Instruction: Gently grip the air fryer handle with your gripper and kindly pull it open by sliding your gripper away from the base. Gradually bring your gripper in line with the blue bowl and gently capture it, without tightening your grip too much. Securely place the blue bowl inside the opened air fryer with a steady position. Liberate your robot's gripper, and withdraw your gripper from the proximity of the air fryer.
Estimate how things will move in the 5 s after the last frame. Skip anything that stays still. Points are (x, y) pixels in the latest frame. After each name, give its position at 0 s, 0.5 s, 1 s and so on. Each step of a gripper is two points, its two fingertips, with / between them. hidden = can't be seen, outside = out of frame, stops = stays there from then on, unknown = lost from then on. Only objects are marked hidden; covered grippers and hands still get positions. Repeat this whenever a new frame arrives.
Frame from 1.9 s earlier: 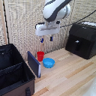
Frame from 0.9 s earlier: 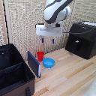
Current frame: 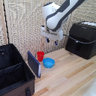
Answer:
gripper: (56, 44)/(49, 42) (57, 44)/(51, 41) (61, 45)/(55, 42) (64, 45)/(58, 43) (69, 45)/(63, 43) (77, 45)/(71, 43) (82, 46)/(76, 43) (81, 47)/(75, 44) (80, 48)/(76, 46) (79, 48)/(76, 47) (77, 49)/(74, 48)

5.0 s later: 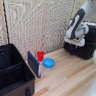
black air fryer basket: (81, 46) (78, 47) (76, 49) (74, 50) (73, 51) stops
gripper: (77, 49)/(74, 48) (74, 49)/(71, 48) (70, 51)/(67, 50) (68, 54)/(65, 52) (65, 55)/(63, 53) (66, 53)/(60, 51) (69, 47)/(62, 45) (73, 42)/(65, 42) (75, 45)/(65, 47) (70, 49)/(60, 50) (63, 55)/(54, 56)

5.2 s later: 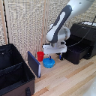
blue bowl: (49, 63) (49, 63) (49, 63) (47, 62) (49, 54) (51, 42) (54, 34) (60, 31) (65, 33) (70, 38) (69, 44)
gripper: (60, 58)/(52, 59) (58, 61)/(50, 62) (57, 63)/(51, 64) (54, 63)/(53, 63) (55, 54)/(55, 54) (58, 42)/(57, 42) (61, 33)/(61, 33) (66, 31)/(66, 31) (72, 33)/(72, 33) (77, 39)/(76, 38) (76, 45)/(76, 45)

